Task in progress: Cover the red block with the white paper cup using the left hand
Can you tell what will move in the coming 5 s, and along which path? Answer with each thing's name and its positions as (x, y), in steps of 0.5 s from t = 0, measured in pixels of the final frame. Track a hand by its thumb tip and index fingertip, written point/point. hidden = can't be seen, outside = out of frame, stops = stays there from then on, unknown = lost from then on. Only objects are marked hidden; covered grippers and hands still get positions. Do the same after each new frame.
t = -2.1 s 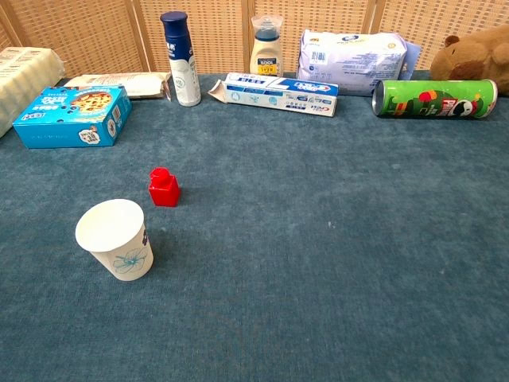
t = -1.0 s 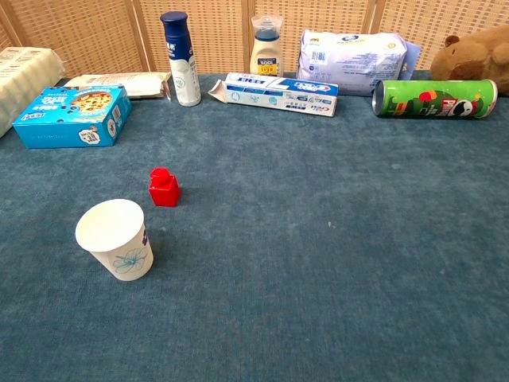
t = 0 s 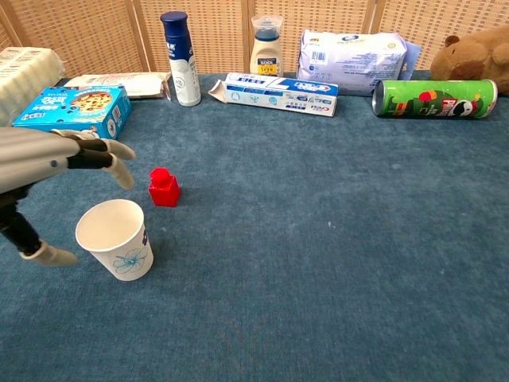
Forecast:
white paper cup: (117, 240) (117, 239) (109, 239) (94, 229) (78, 201) (59, 205) (53, 225) (34, 247) (13, 277) (18, 270) (24, 260)
left robot hand: (75, 259)/(130, 186) (97, 258)/(150, 194) (96, 254)/(130, 208) (86, 236)/(93, 206) (69, 204)/(65, 170) (44, 208)/(45, 171) (24, 233)/(42, 174) (0, 231)/(47, 167) (0, 284)/(48, 225) (0, 304)/(37, 254) (0, 292)/(49, 238)

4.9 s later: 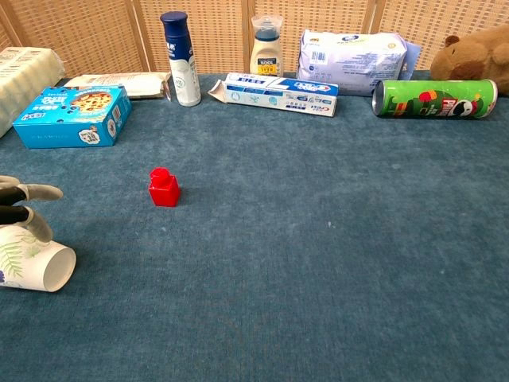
white paper cup: (25, 258) (19, 267) (19, 267) (16, 269) (20, 259) (34, 212) (68, 153) (117, 132) (144, 142) (148, 152) (156, 170)
left robot hand: (0, 293)/(48, 240) (0, 289)/(54, 231) (10, 304)/(54, 247) (17, 309)/(56, 259) (17, 297)/(59, 251) (36, 233)/(69, 189) (71, 149)/(89, 114) (113, 115)/(122, 91) (143, 125)/(145, 104) (148, 135)/(150, 115) (142, 143)/(153, 121)

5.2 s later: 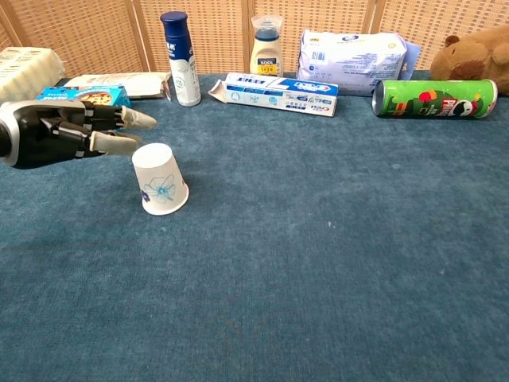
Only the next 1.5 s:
left robot hand: (138, 146)/(154, 123) (95, 147)/(121, 97) outside outside

